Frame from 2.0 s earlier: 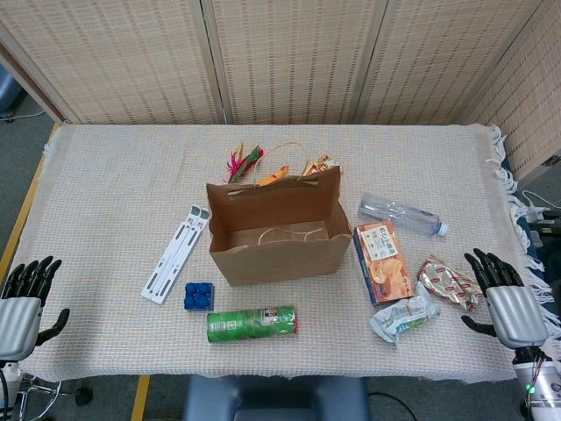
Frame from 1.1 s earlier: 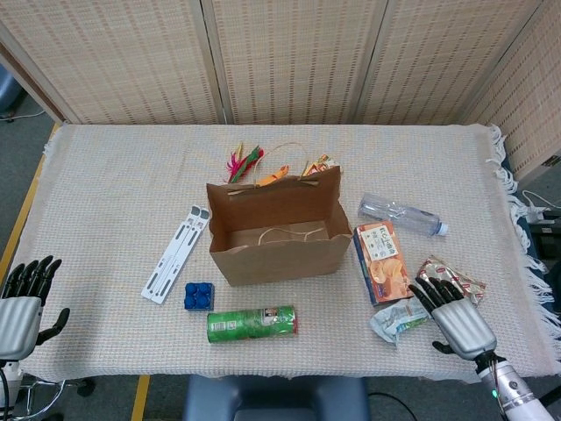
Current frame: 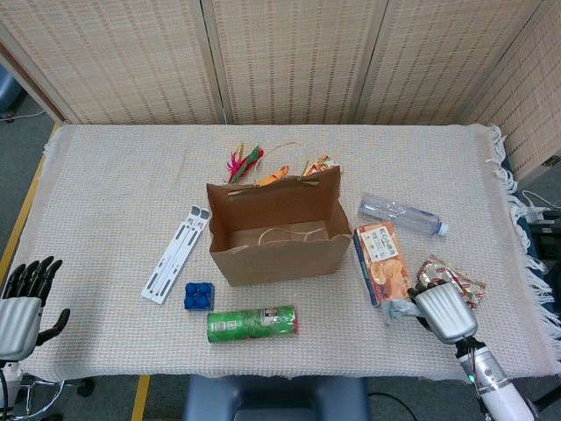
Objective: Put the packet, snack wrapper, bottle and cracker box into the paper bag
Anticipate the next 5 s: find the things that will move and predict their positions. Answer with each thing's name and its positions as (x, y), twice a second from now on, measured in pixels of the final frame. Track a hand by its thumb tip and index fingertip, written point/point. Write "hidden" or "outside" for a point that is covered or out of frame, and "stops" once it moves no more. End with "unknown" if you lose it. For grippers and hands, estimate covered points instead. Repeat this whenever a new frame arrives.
pale blue packet: (415, 307) (422, 244) (343, 190) (264, 218) (254, 245) stops
gold and red snack wrapper: (451, 283) (451, 283) (451, 283) (451, 283) (451, 283) (451, 283) (451, 283) (449, 284) (447, 273) (462, 215) (381, 177)
right robot hand: (418, 319)/(409, 292) (423, 255)/(426, 225) (350, 205)/(345, 171) (288, 215)/(271, 171) (328, 227)/(314, 159) (413, 268)/(416, 201) (433, 312)/(433, 255) (433, 305)/(438, 256) (438, 283)/(444, 248) (450, 218)/(465, 179) (370, 184)/(381, 132)

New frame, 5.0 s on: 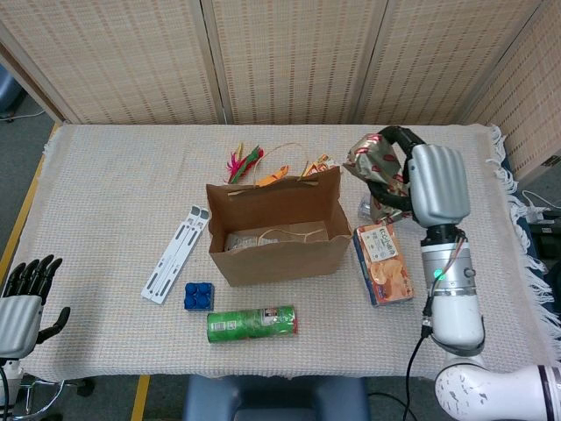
gold and red snack wrapper: (381, 177) (298, 197) (288, 199) (296, 238) stops
clear plastic bottle: (401, 216) (401, 216) (401, 216) (401, 216) (401, 216) (401, 216) (401, 216) (401, 216) (392, 217) (397, 191) (400, 147)
right robot hand: (370, 184)/(381, 132) (293, 211)/(294, 164) (294, 218)/(295, 150) (360, 217)/(375, 148) (423, 236)/(443, 178) (406, 248)/(420, 198) (400, 238)/(413, 189) (407, 238)/(418, 190) (391, 234)/(397, 203) (396, 212)/(407, 177) (396, 172)/(413, 129)

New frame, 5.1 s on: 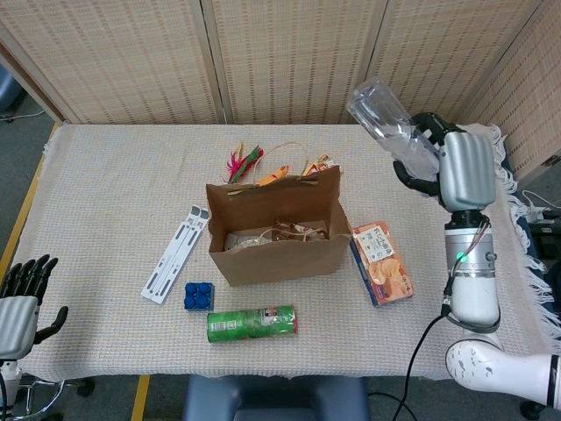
clear plastic bottle: (401, 138) (283, 166) (266, 197) (295, 209) (276, 238) (273, 245) stops
orange cracker box: (381, 263) (381, 263) (381, 263) (381, 263) (381, 263) (381, 263) (381, 263) (381, 263) (385, 261) (394, 256) (400, 251)
right robot hand: (396, 164)/(414, 119) (295, 194)/(296, 149) (280, 223)/(273, 182) (290, 222)/(285, 153) (339, 219)/(338, 150) (408, 256)/(402, 199) (379, 292)/(354, 264) (360, 317)/(336, 295) (368, 323)/(345, 301) (392, 316)/(371, 292) (412, 299)/(394, 271)

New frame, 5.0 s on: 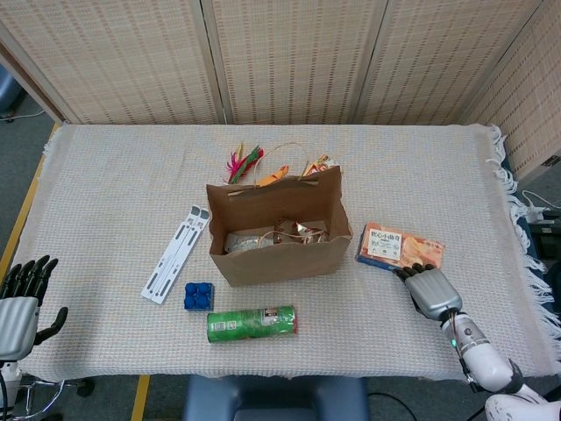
orange cracker box: (400, 251) (400, 251) (400, 251) (400, 251) (397, 251) (403, 236) (430, 198) (401, 155) (338, 166) (288, 201) (299, 196)
right robot hand: (412, 299)/(394, 271) (409, 307)/(393, 252) (413, 295)/(408, 239) (410, 285)/(413, 230) (402, 278)/(410, 227) (403, 259)/(417, 212) (429, 224)/(451, 177) (406, 189)/(424, 127) (348, 200)/(349, 136) (294, 228)/(278, 175) (295, 225)/(276, 162)

